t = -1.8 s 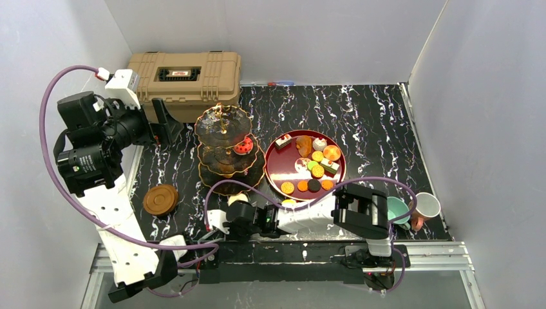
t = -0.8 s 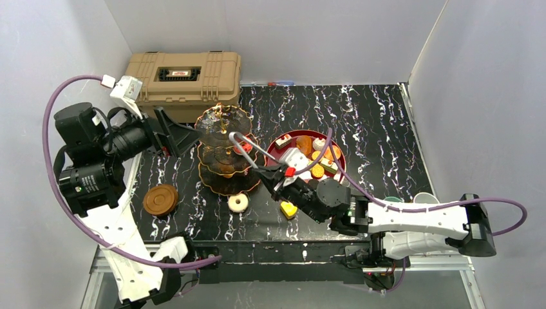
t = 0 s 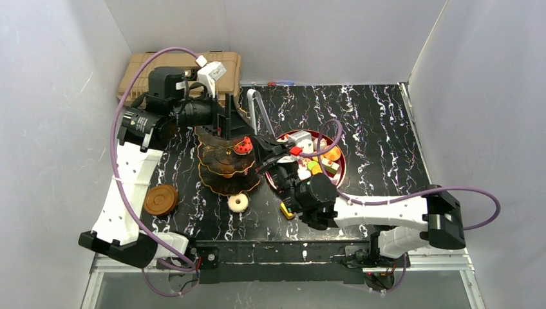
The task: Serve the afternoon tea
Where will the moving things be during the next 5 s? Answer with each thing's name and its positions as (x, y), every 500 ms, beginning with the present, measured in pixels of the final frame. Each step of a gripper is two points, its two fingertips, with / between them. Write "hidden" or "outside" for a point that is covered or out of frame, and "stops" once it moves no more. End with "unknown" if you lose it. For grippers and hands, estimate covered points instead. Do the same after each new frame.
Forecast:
metal serving tongs: (261, 124) (254, 123) (248, 124) (247, 139) (247, 140) (247, 140) (246, 138) (246, 141) (251, 140) (259, 135) (257, 133)
robot's left gripper: (241, 125)/(255, 131) (253, 127)/(255, 128) (248, 124)/(251, 126) (251, 135)/(253, 139) (251, 137)/(253, 141) (251, 136)/(253, 140) (250, 134)/(252, 138) (254, 141)/(256, 146) (259, 139)/(261, 144) (253, 148)/(261, 168) (255, 145)/(257, 150)
robot's right gripper: (252, 134)/(253, 134) (245, 135)/(246, 134) (241, 147)/(257, 139) (242, 126)/(256, 117) (250, 135)/(265, 124) (251, 141)/(266, 129) (249, 141)/(266, 126) (256, 132)/(270, 120) (259, 123)/(260, 122) (271, 113)/(272, 113) (264, 116)/(268, 114)

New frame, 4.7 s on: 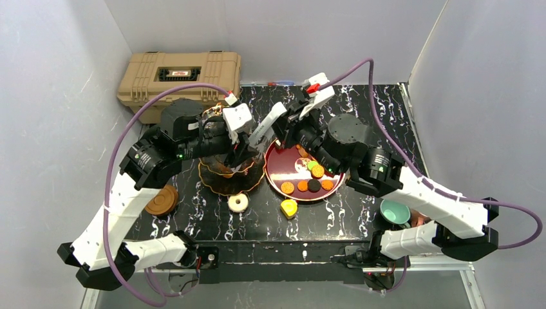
metal serving tongs: (258, 133) (256, 133) (254, 132) (253, 129) (257, 128) (273, 138) (308, 150) (325, 152) (331, 153) stops
robot's left gripper: (256, 142)/(260, 152) (251, 142)/(254, 147) (254, 147)/(256, 151) (252, 143)/(255, 147) (250, 137)/(256, 146) (236, 129)/(255, 155) (226, 121)/(249, 141) stops
robot's right gripper: (267, 115)/(268, 115) (254, 125)/(279, 114) (248, 142)/(264, 127) (239, 136)/(252, 126) (243, 129)/(252, 123) (265, 130)/(276, 125) (304, 142)/(315, 139) (329, 140)/(345, 139) (329, 138)/(345, 138) (327, 137)/(345, 137) (331, 138)/(339, 138)

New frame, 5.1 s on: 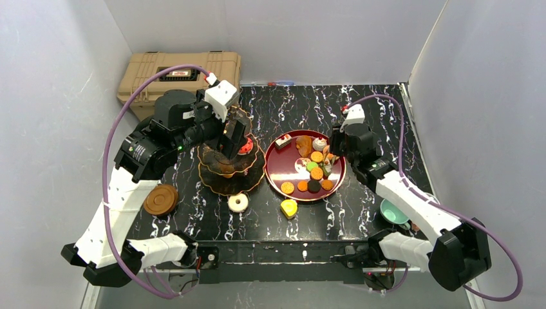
metal serving tongs: (330, 154) (302, 140) (268, 144) (248, 147) (241, 152) (245, 148) (247, 144) (248, 144) (245, 145) stops
green layered cake slice: (327, 168) (298, 152) (261, 157) (241, 160) (234, 163) (240, 166) (245, 166) (245, 164) (242, 165) (240, 167) (237, 168)
robot's left gripper: (226, 121)/(249, 139) (219, 116)/(244, 133) (189, 111)/(217, 117) (190, 111)/(217, 118) (190, 112)/(218, 119) (191, 113)/(218, 119) (192, 113)/(219, 120) (194, 116)/(220, 124) (212, 156)/(227, 180) (232, 143)/(243, 170) (235, 134)/(245, 153)
robot's right gripper: (331, 139)/(339, 138) (320, 119)/(329, 117) (262, 131)/(269, 126) (245, 133)/(252, 127) (237, 141)/(244, 136) (238, 140)/(248, 133) (242, 135)/(253, 127) (242, 134)/(253, 127) (240, 135)/(250, 129) (240, 137)/(249, 131) (237, 141)/(246, 134)

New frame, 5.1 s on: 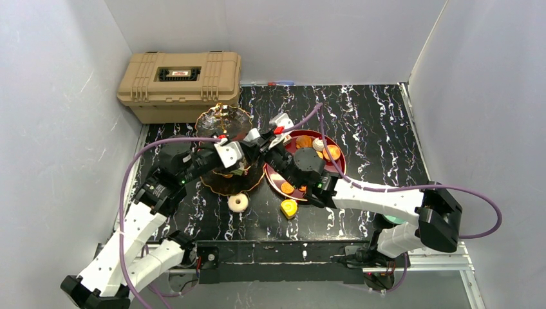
metal serving tongs: (243, 149) (241, 151) (242, 153) (242, 155) (242, 155) (245, 154) (249, 151) (259, 154) (267, 157) (267, 151) (263, 147)
robot's left gripper: (238, 138)/(245, 151) (243, 144)/(247, 152) (244, 146)/(246, 151) (242, 149)/(244, 154) (245, 151)/(246, 156) (252, 154)/(254, 158) (258, 149)/(260, 153) (266, 153)/(268, 158) (266, 147)/(274, 166) (267, 154)/(271, 162) (264, 152)/(266, 156)
robot's right gripper: (237, 141)/(246, 134) (233, 144)/(243, 136) (235, 147)/(245, 137) (235, 154)/(250, 140) (237, 156)/(254, 139) (242, 157)/(256, 143) (258, 159)/(274, 144) (266, 148)/(275, 140) (276, 138)/(278, 137) (277, 133)/(278, 132) (268, 144)/(295, 134)

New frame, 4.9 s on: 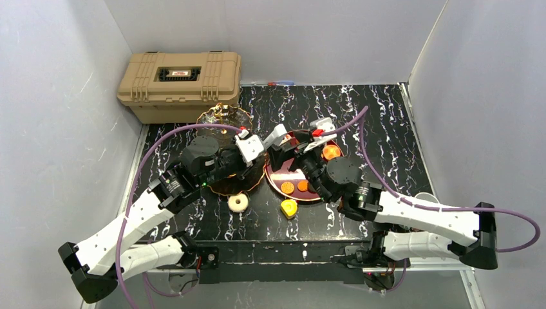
metal serving tongs: (263, 147) (264, 146) (261, 143) (266, 143) (302, 137) (312, 151) (316, 157) (317, 158) (313, 153) (282, 114) (243, 112)
round orange biscuit: hidden hidden hidden hidden (315, 173) (315, 173) (315, 173) (316, 174) (313, 169) (279, 126) (245, 126)
robot's left gripper: (264, 152)/(266, 156) (264, 151)/(267, 155) (261, 149)/(263, 153) (256, 139)/(271, 164) (246, 133)/(264, 159) (233, 121)/(255, 144) (229, 123)/(251, 143) (224, 118)/(248, 136) (214, 111)/(240, 128) (169, 102)/(198, 106) (163, 109)/(190, 111)
robot's right gripper: (266, 143)/(293, 133) (256, 150)/(281, 137) (251, 142)/(269, 134) (259, 138)/(270, 135) (297, 131)/(313, 128) (312, 144)/(327, 143) (314, 143)/(330, 142) (314, 143)/(324, 142) (313, 142)/(324, 140) (279, 86)/(291, 83) (236, 90)/(247, 85)

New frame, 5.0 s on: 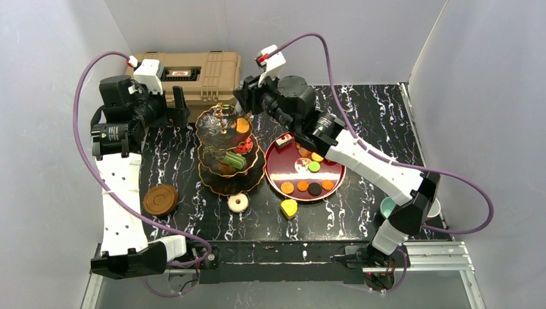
metal serving tongs: (241, 112) (240, 109) (239, 105) (245, 97) (293, 113) (309, 139) (316, 154) (316, 160) (315, 157) (314, 155) (307, 138)
round green macaron: (314, 166) (314, 166) (314, 166) (314, 166) (314, 166) (314, 166) (314, 166) (316, 166) (315, 166) (314, 166) (305, 154)
robot's right gripper: (235, 91)/(246, 85) (231, 91)/(243, 85) (230, 88)/(243, 82) (236, 81)/(245, 76) (286, 97)/(295, 93) (304, 136)/(313, 133) (313, 136)/(321, 134) (314, 138)/(325, 137) (314, 135)/(326, 134) (312, 132)/(323, 131) (308, 130)/(318, 128)

